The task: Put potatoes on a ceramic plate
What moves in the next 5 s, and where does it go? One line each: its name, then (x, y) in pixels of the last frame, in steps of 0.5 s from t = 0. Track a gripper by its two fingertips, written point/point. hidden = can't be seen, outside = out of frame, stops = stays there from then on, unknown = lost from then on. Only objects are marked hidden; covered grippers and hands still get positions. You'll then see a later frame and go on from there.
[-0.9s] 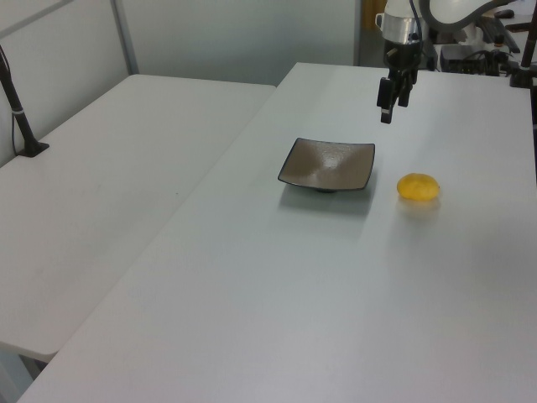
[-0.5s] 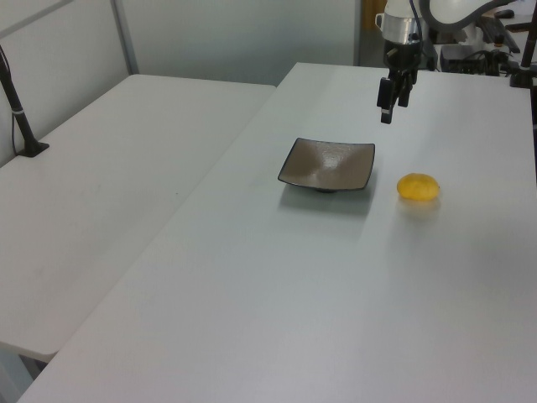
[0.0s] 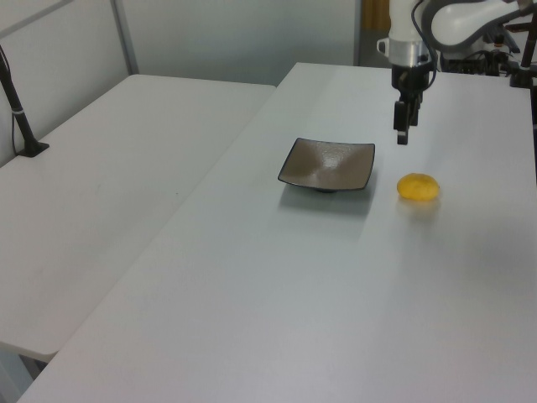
yellow potato: (418, 187) (418, 187) (418, 187) (417, 183) (406, 170) (360, 140) (323, 159) (326, 161) (321, 167) stops
gripper: (412, 126)/(403, 143) (422, 156)/(415, 176) (420, 174)/(416, 194) (419, 181)/(417, 195) (411, 167)/(408, 181) (365, 137)/(356, 146) (359, 137)/(341, 148) (369, 140)/(353, 153) (387, 133)/(374, 148) (402, 118)/(389, 133) (410, 102)/(397, 117)

